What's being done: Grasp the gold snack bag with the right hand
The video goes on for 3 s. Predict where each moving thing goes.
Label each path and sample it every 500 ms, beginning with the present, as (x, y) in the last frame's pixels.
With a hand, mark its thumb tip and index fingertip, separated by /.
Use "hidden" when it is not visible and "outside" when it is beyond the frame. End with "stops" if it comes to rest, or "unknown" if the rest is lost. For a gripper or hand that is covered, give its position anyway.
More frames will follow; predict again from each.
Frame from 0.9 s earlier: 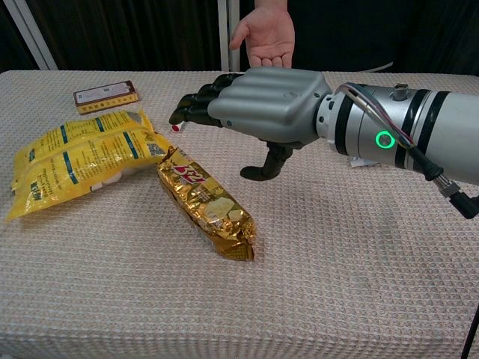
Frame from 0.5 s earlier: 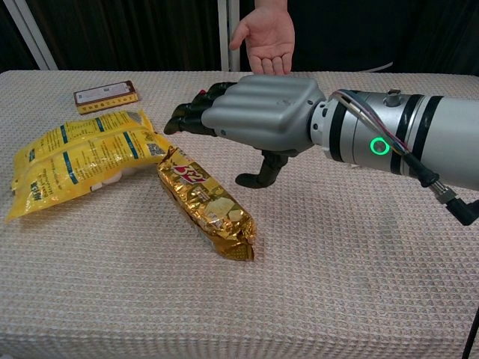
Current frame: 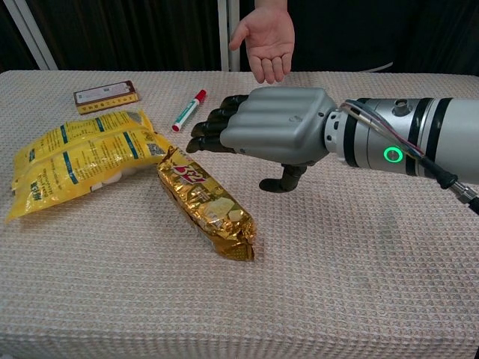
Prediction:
gold snack bag: (208, 203) (208, 203) (202, 209) (198, 200) (229, 102) (276, 17) (298, 25)
silver robot hand: (261, 185)/(188, 150) (244, 199)/(163, 180) (231, 213)/(150, 200) (224, 207)/(159, 195) (251, 111)/(207, 96) (291, 29)/(261, 8) (309, 38)/(285, 13)
human hand: (231, 48)/(260, 82) (231, 49)/(260, 82) (231, 50)/(260, 83) (231, 51)/(260, 84) (229, 50)/(260, 85) (232, 49)/(269, 81) (239, 49)/(282, 78)

